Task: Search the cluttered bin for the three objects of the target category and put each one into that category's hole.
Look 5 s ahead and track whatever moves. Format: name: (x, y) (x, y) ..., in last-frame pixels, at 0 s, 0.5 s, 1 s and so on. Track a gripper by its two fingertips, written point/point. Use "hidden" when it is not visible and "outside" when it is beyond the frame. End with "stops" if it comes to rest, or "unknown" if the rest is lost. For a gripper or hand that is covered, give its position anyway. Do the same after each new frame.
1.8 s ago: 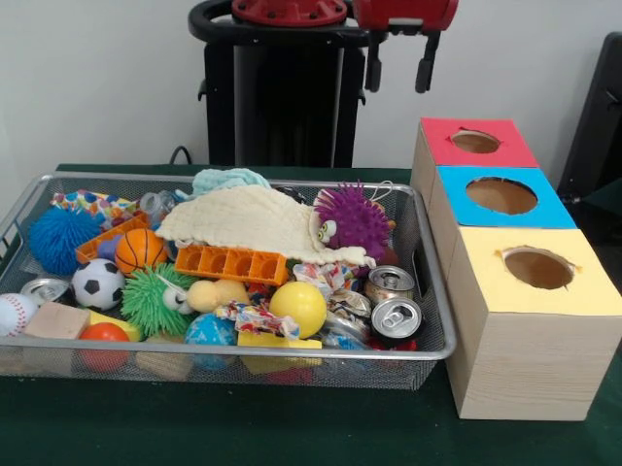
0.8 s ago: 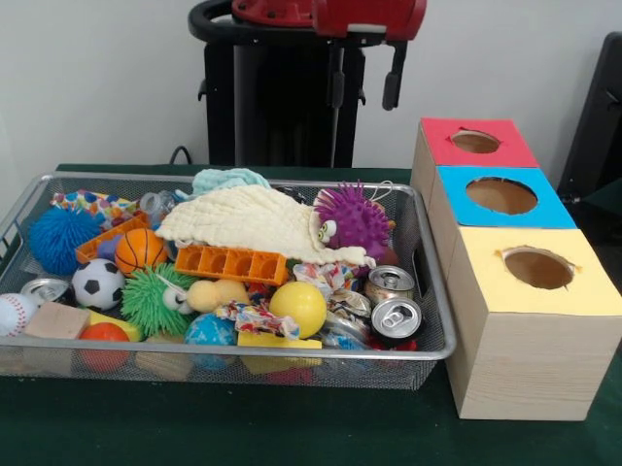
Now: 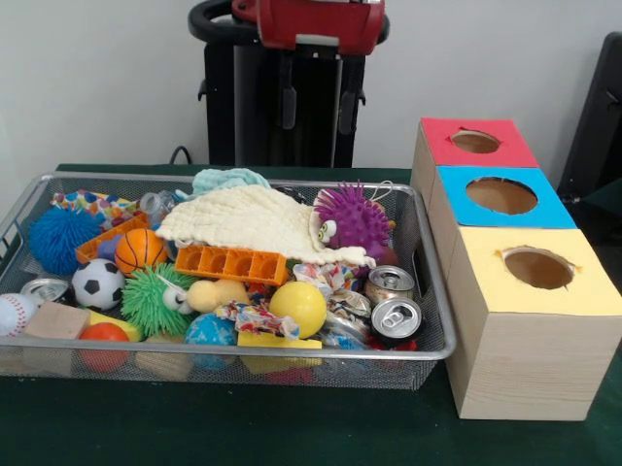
gripper: (336, 124)/(292, 121) (330, 155)/(284, 152) (369, 191)/(320, 189) (390, 224)/(344, 223) (383, 243)/(339, 243) (371, 253)/(327, 251) (353, 265)/(311, 263) (341, 281)/(299, 278) (338, 285)/(297, 283) (337, 285)/(297, 282) (339, 270)/(299, 267)

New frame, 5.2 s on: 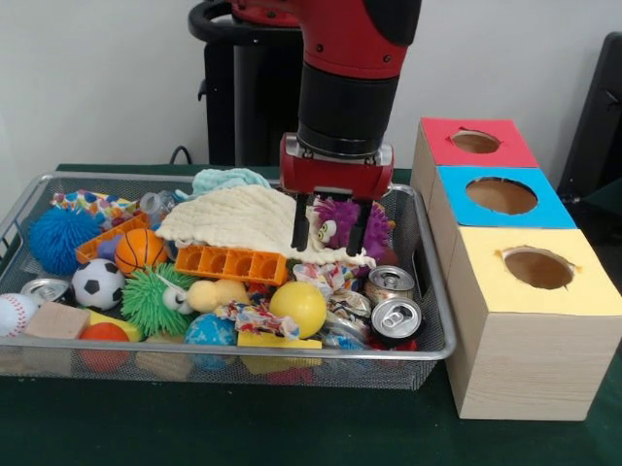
gripper: (340, 252)/(301, 249) (342, 233)/(304, 230) (340, 241)/(303, 239) (336, 261)/(300, 258) (329, 269)/(294, 266) (324, 271)/(291, 268) (327, 275)/(293, 272) (344, 259)/(308, 256) (349, 258)/(313, 255) (361, 261)/(324, 258) (365, 261)/(328, 258)

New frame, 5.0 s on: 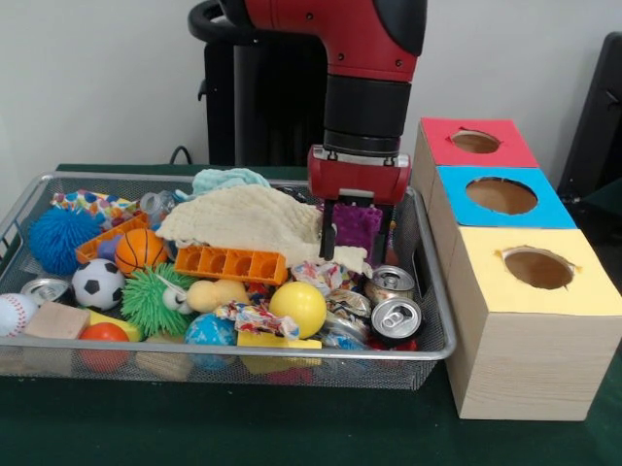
crumpled colorful paper: (324, 277) (324, 277) (323, 277) (319, 276) (315, 273) (314, 271) (311, 277) (311, 280) (312, 279) (312, 276) (313, 272)
purple spiky toy: (356, 228) (356, 228) (355, 229) (354, 233) (354, 238) (354, 241) (354, 243) (357, 241) (360, 238) stops
gripper: (366, 261)/(329, 257) (352, 256)/(316, 251) (333, 256)/(297, 249) (329, 268)/(295, 261) (322, 282)/(289, 276) (324, 293)/(290, 288) (323, 299)/(290, 293) (313, 297)/(311, 297) (321, 293)/(319, 293) (319, 286)/(317, 286) (320, 283)/(318, 282)

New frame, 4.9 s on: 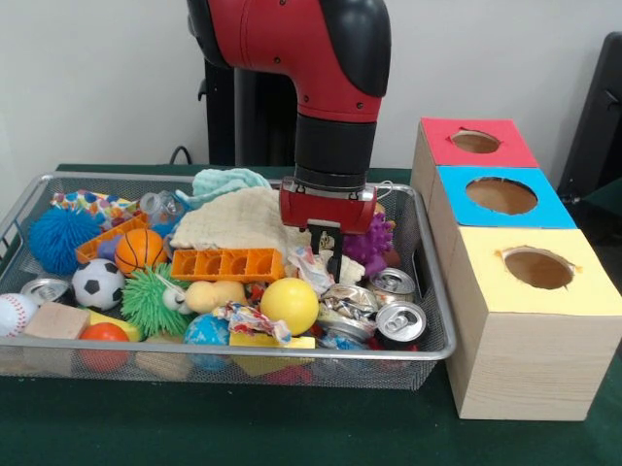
crumpled colorful paper: (313, 272) (313, 272) (328, 251) (340, 223) (341, 222) (336, 252) (335, 260) stops
cream cloth: (260, 229) (260, 229) (266, 226) (274, 220) stops
purple spiky toy: (361, 236) (361, 236) (363, 230) (387, 214) stops
yellow ball: (290, 306) (290, 306) (294, 309) (305, 306) stops
gripper: (320, 283)/(318, 282) (320, 283)/(318, 283) (333, 259)/(331, 259) (345, 221)/(343, 221) (340, 224)/(338, 223) (354, 231)/(324, 227) (362, 232)/(328, 227) (357, 233)/(323, 229) (375, 219)/(340, 214) (382, 209)/(347, 204) (360, 224)/(324, 217)

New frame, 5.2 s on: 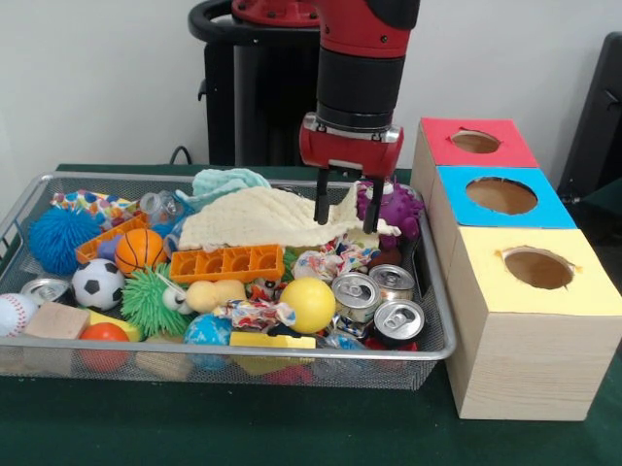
gripper: (358, 228)/(322, 221) (344, 247)/(309, 240) (338, 270)/(303, 263) (344, 274)/(309, 267) (351, 273)/(316, 267) (355, 276)/(320, 269) (349, 282)/(316, 276) (348, 285)/(315, 279) (346, 284)/(313, 278) (344, 282)/(311, 278) (335, 283)/(302, 279)

